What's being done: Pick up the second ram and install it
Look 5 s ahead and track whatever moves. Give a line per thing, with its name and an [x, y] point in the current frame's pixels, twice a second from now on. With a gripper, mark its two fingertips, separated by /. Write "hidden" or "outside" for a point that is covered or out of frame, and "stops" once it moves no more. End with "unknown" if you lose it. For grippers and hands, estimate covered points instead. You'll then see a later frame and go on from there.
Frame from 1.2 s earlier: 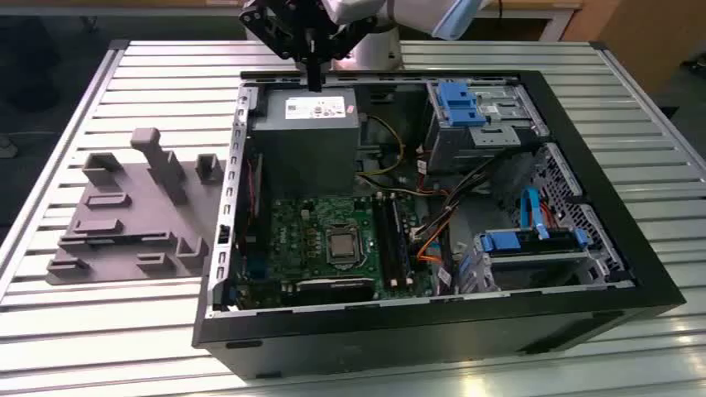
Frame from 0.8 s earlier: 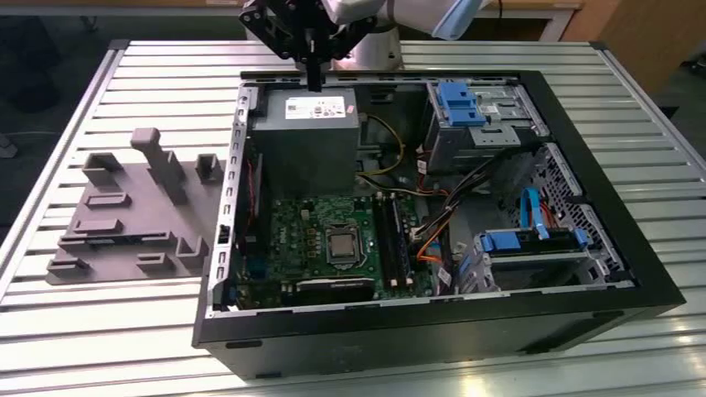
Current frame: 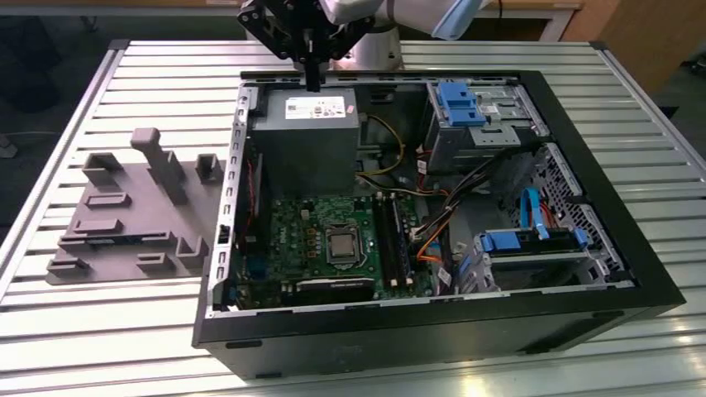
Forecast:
gripper: [316, 97]/[316, 97] [315, 97]/[315, 97] [314, 97]/[314, 97] [314, 97]/[313, 97] [312, 97]/[312, 97] [311, 97]/[310, 97] [306, 97]/[305, 97] [301, 97]/[300, 97] [296, 97]/[295, 97] [290, 97]/[289, 97] [285, 97]/[284, 97]

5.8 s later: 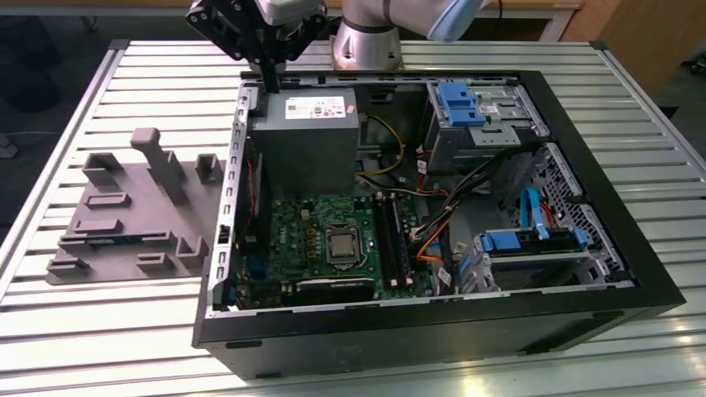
gripper: [277, 98]/[276, 98] [273, 98]/[272, 98] [269, 98]/[268, 98] [264, 98]/[264, 98] [261, 98]/[260, 98] [257, 98]/[256, 98] [253, 98]/[253, 98] [249, 98]/[249, 98] [245, 98]/[245, 98] [241, 99]/[241, 99] [236, 99]/[236, 99]

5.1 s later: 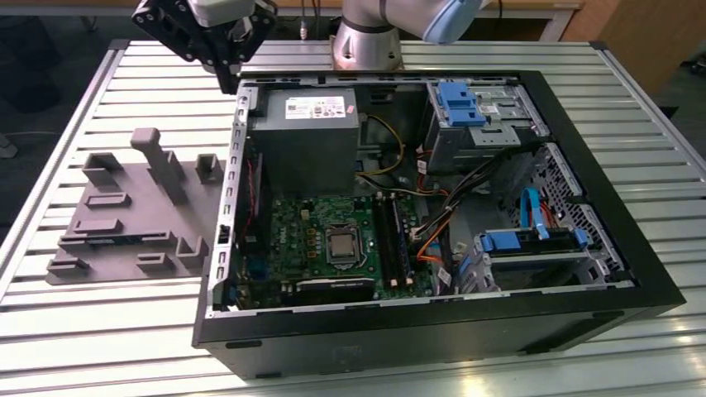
gripper: [235, 99]/[235, 99] [229, 99]/[228, 99] [223, 99]/[223, 99] [218, 99]/[217, 99] [212, 99]/[211, 99] [207, 99]/[207, 99] [204, 99]/[203, 99] [200, 99]/[199, 99] [196, 99]/[195, 99] [193, 99]/[192, 99] [177, 100]/[177, 100]

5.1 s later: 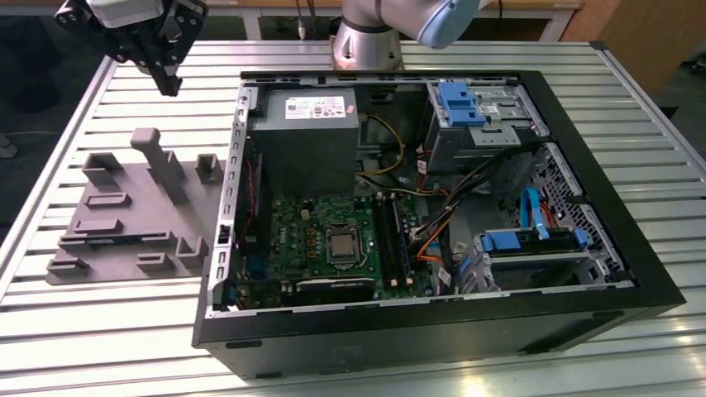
gripper: [176, 100]/[176, 100] [175, 100]/[174, 100] [175, 100]/[174, 100] [174, 100]/[173, 100] [167, 100]/[166, 100] [160, 101]/[159, 101] [151, 104]/[151, 104] [144, 110]/[144, 110] [138, 116]/[138, 116] [122, 119]/[122, 119] [111, 121]/[110, 121]

